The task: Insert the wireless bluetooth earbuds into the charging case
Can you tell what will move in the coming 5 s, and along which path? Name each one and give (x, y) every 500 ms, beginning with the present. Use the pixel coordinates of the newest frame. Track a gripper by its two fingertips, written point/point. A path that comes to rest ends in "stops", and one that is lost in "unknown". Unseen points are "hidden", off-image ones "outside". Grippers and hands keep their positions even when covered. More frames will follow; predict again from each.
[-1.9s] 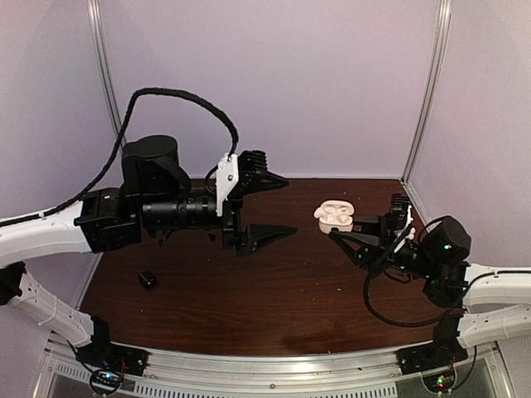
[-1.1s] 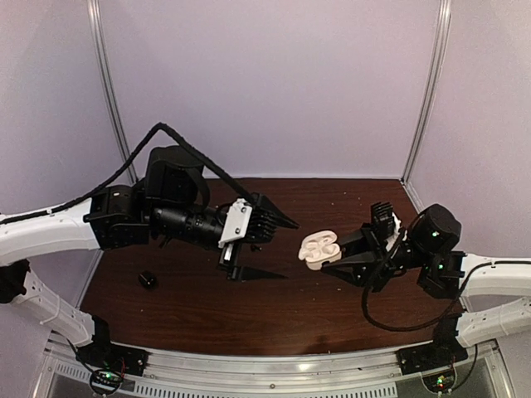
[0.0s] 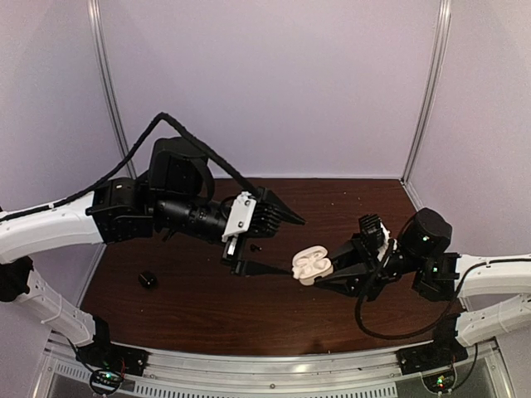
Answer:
white charging case: (312, 265) (309, 261) (307, 260) (305, 260) (311, 252) (319, 238) (320, 232) (316, 235) (321, 217) (329, 210) (330, 210)
white earbud: (298, 270) (297, 267) (297, 264) (298, 260) (304, 254) (312, 240) (314, 231) hidden hidden hidden hidden
robot's left gripper: (304, 223)/(292, 272) (307, 227)/(296, 274) (311, 224)/(302, 270) (314, 221)/(307, 265) (316, 221)/(306, 271) (296, 208)/(293, 262) (302, 216)/(301, 267) (308, 222)/(301, 277) (270, 182)/(286, 234) (216, 161)/(246, 175) (203, 188)/(233, 196)
robot's right gripper: (314, 283)/(310, 272) (311, 280)/(307, 269) (308, 277)/(305, 266) (306, 279)/(303, 268) (309, 270)/(306, 259) (318, 256)/(316, 245) (317, 246)/(316, 237) (313, 246)/(312, 237) (318, 226)/(319, 220) (333, 205)/(337, 205) (325, 212)/(329, 214)

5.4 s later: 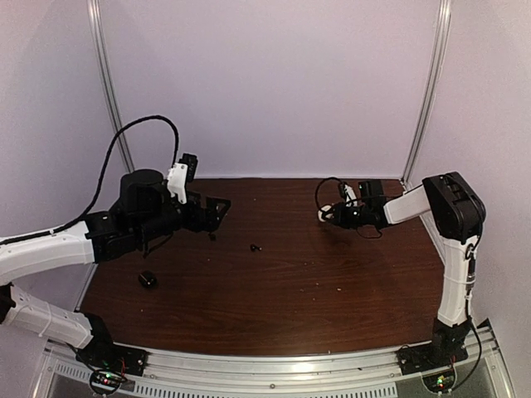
black charging case: (148, 279) (148, 279) (148, 279) (148, 279) (148, 279) (148, 279) (162, 272) (192, 258) (237, 241) (265, 239) (286, 238)
robot's left gripper: (200, 196)/(229, 202) (194, 201)/(224, 205) (154, 230)/(185, 219) (129, 278)/(156, 262) (138, 286)/(161, 273) (141, 285)/(158, 276) (149, 276)/(162, 272) (187, 258)/(200, 261) (241, 228)/(251, 244) (269, 228)/(278, 247) (274, 229)/(282, 249)
robot's right gripper: (324, 216)/(328, 218) (327, 216)/(336, 219) (342, 199)/(359, 203) (332, 187)/(353, 189) (331, 186)/(351, 185) (331, 185)/(351, 184) (332, 185)/(351, 184) (333, 199)/(348, 198) (316, 220)/(324, 218) (292, 238)/(296, 236) (280, 245)/(284, 244)

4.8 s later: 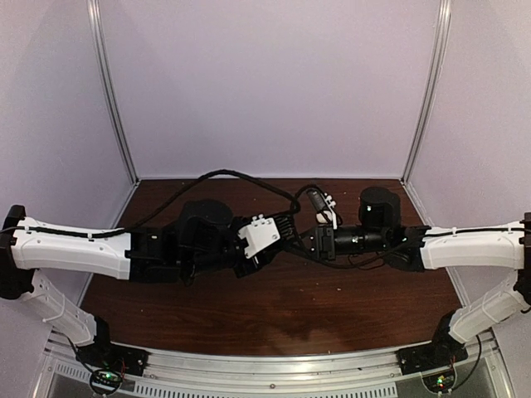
black charging case: (285, 238) (289, 240) (290, 239) (281, 231) (284, 226) (282, 228) (282, 227) (281, 226) (280, 227) (290, 224) (299, 221)
robot's left gripper: (271, 228)/(279, 248) (277, 230)/(285, 250) (276, 229)/(284, 250) (255, 212)/(271, 246) (266, 220)/(279, 252) (271, 219)/(280, 241) (271, 217)/(281, 239) (272, 216)/(281, 237) (273, 217)/(282, 238) (262, 208)/(279, 248) (272, 195)/(285, 230)
robot's right gripper: (282, 246)/(286, 245) (278, 245)/(282, 243) (276, 244)/(279, 243) (281, 234)/(282, 232) (280, 230)/(281, 228) (278, 233)/(278, 232) (277, 232)/(278, 231) (277, 235)/(278, 232) (277, 234)/(278, 233) (281, 234)/(281, 232) (298, 234)/(297, 227)

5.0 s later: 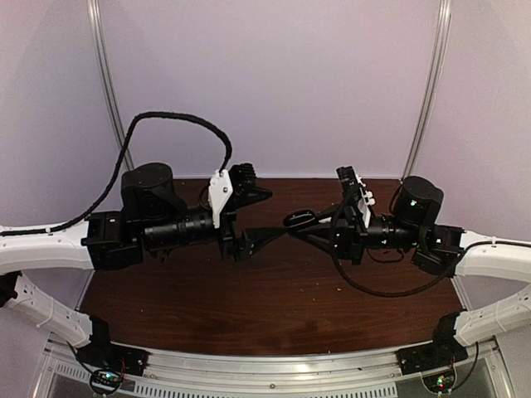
black charging case: (300, 221) (300, 226) (300, 232) (300, 233) (300, 232) (299, 233) (299, 234) (301, 235) (303, 232) (306, 225) (328, 192)
robot's left gripper: (272, 195)/(285, 230) (284, 203)/(295, 233) (270, 185)/(283, 210) (291, 207)/(296, 237) (290, 205)/(296, 231) (286, 205)/(289, 234) (299, 227)/(300, 244) (297, 229)/(297, 239) (297, 229)/(296, 238) (281, 203)/(283, 227) (276, 188)/(289, 204)
robot's right gripper: (298, 234)/(297, 227) (299, 242)/(298, 233) (298, 246)/(298, 237) (296, 247)/(296, 239) (296, 247)/(296, 238) (295, 250)/(295, 241) (295, 249)/(296, 240) (297, 250)/(297, 240) (297, 250)/(297, 240) (302, 238)/(303, 228) (323, 200)/(330, 192)

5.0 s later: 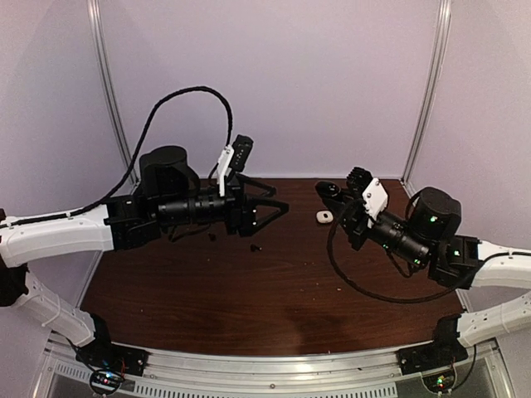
black charging case: (329, 191) (315, 215) (301, 237) (301, 235) (304, 233) (303, 236) (303, 235) (302, 236) (316, 227) (337, 213) (336, 217)
robot's left gripper: (275, 190)/(287, 207) (287, 179)/(297, 204) (298, 221)/(293, 264) (302, 229)/(298, 266) (297, 225)/(295, 259) (300, 225)/(300, 247) (298, 223)/(299, 237) (280, 190)/(284, 204) (263, 182)/(270, 201) (234, 213)/(243, 222) (226, 233)/(235, 238)
robot's right gripper: (324, 200)/(330, 192) (315, 221)/(320, 211) (298, 249)/(301, 237) (299, 245)/(302, 234) (302, 240)/(305, 230) (302, 248)/(303, 237) (302, 248)/(303, 237) (301, 254)/(302, 243) (311, 247)/(313, 236) (336, 227)/(337, 219) (332, 235)/(333, 228)

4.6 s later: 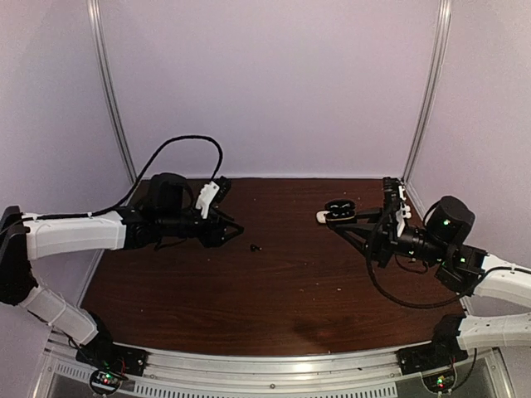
black charging case: (340, 211) (335, 218) (334, 220) (334, 220) (333, 220) (333, 221) (333, 221) (329, 225) (324, 232) (318, 234) (316, 235)
black earbud: (255, 248) (255, 248) (255, 248) (255, 248) (254, 247) (253, 243) (251, 239) (250, 223) (250, 200) (263, 209) (276, 222)
robot's left gripper: (233, 221)/(242, 229) (228, 237)/(236, 241) (239, 253)/(246, 258) (249, 247)/(256, 253) (251, 246)/(256, 250) (252, 244)/(255, 247) (248, 245)/(251, 248) (247, 212)/(250, 215) (241, 187)/(245, 193) (259, 199)/(263, 207) (271, 213)/(275, 222)
robot's right gripper: (336, 228)/(337, 220) (332, 236)/(332, 228) (331, 236)/(332, 229) (331, 236)/(332, 228) (331, 236)/(332, 228) (331, 235)/(332, 228) (331, 235)/(332, 228) (330, 242)/(330, 234) (325, 248)/(324, 238) (315, 249)/(315, 238) (313, 250)/(314, 238)

